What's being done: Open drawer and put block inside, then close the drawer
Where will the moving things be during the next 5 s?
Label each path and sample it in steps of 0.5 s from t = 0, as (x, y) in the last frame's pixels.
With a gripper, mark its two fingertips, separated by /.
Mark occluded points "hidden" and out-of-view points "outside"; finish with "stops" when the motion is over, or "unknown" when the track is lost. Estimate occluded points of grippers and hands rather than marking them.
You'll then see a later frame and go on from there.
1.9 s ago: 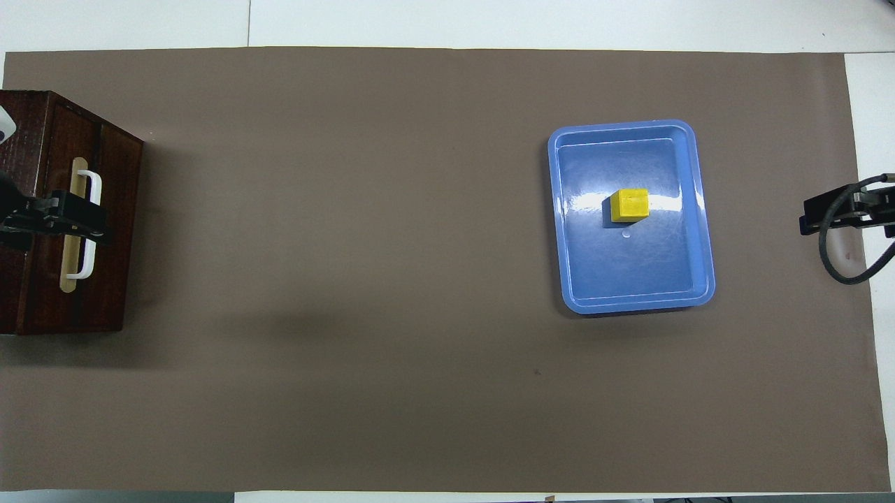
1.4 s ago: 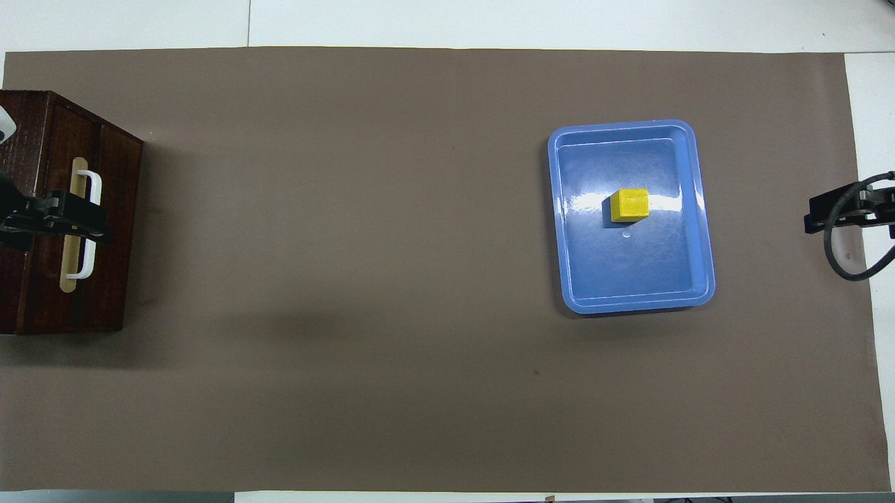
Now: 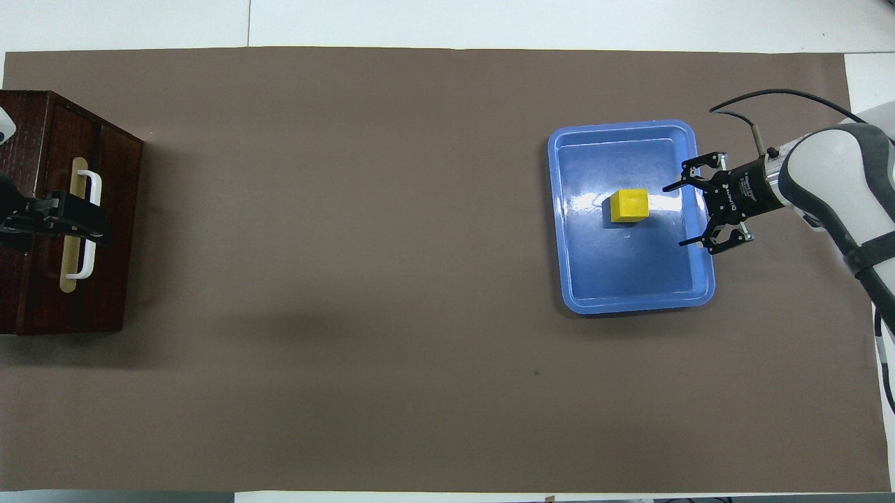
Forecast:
yellow block: (629, 205) (629, 205) (629, 205) (629, 205) (629, 205) (629, 205) (629, 207) (633, 195) (615, 173) (537, 170) (470, 179)
wooden drawer with white handle: (25, 222) (25, 222) (25, 222) (25, 222) (25, 222) (25, 222) (25, 222) (52, 222) (94, 221) (105, 221) (105, 221)
robot's left gripper: (102, 236)/(27, 242) (102, 236)/(27, 242) (102, 236)/(27, 242) (105, 236)/(30, 241) (152, 201)/(80, 196) (150, 202)/(85, 192) (147, 208)/(84, 199) (192, 203)/(132, 194) (246, 208)/(188, 200) (249, 211)/(190, 205) (255, 191)/(196, 214)
robot's right gripper: (679, 240)/(664, 191) (685, 228)/(673, 178) (650, 222)/(640, 173) (636, 230)/(627, 182) (637, 230)/(629, 183) (638, 229)/(629, 183) (632, 221)/(627, 193) (635, 212)/(629, 184) (635, 183)/(628, 151) (532, 186)/(527, 153) (458, 201)/(453, 167)

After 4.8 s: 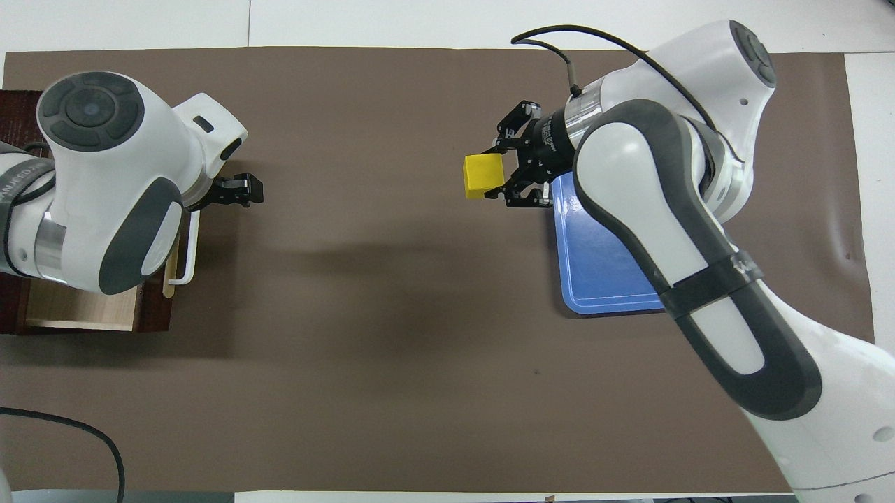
yellow block: (484, 176) (439, 192) (415, 207) (413, 208) (414, 208) (414, 207) (408, 204) (365, 200) (198, 189) (97, 200) (112, 219)
robot's left gripper: (245, 194)/(180, 203) (273, 180)/(239, 231) (353, 186)/(354, 247) (394, 179)/(406, 237) (404, 195)/(411, 230) (403, 195)/(411, 229) (398, 192)/(406, 226) (358, 192)/(364, 225) (166, 171)/(165, 209) (94, 194)/(88, 230) (117, 192)/(106, 244)
robot's right gripper: (474, 196)/(470, 162) (433, 217)/(427, 182) (424, 223)/(417, 189) (419, 227)/(413, 193) (419, 226)/(413, 192) (419, 226)/(413, 191) (428, 226)/(421, 175) (464, 216)/(456, 155) (641, 205)/(607, 147) (785, 200)/(719, 178) outside/(821, 219)

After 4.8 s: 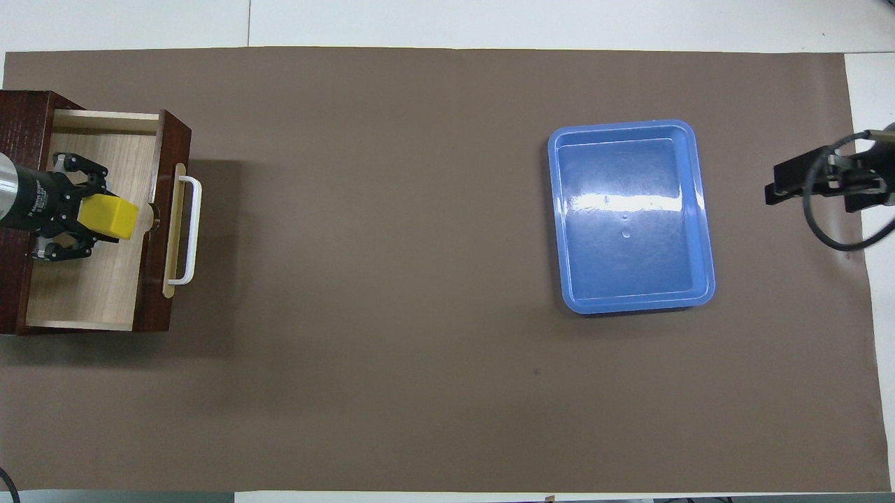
wooden drawer with white handle: (105, 221) (105, 221) (103, 221) (48, 222) (25, 222) stops
robot's left gripper: (123, 204)/(116, 238) (130, 166)/(118, 228) (206, 193)/(189, 248) (106, 184)/(89, 239) (99, 189)/(75, 243) (102, 209)/(38, 246) (147, 224)/(77, 239) (152, 228)/(80, 235) (148, 233)/(76, 237) (142, 238)/(68, 242) (131, 237)/(54, 236)
robot's right gripper: (877, 208)/(797, 205) (869, 212)/(790, 218) (858, 221)/(783, 224) stops

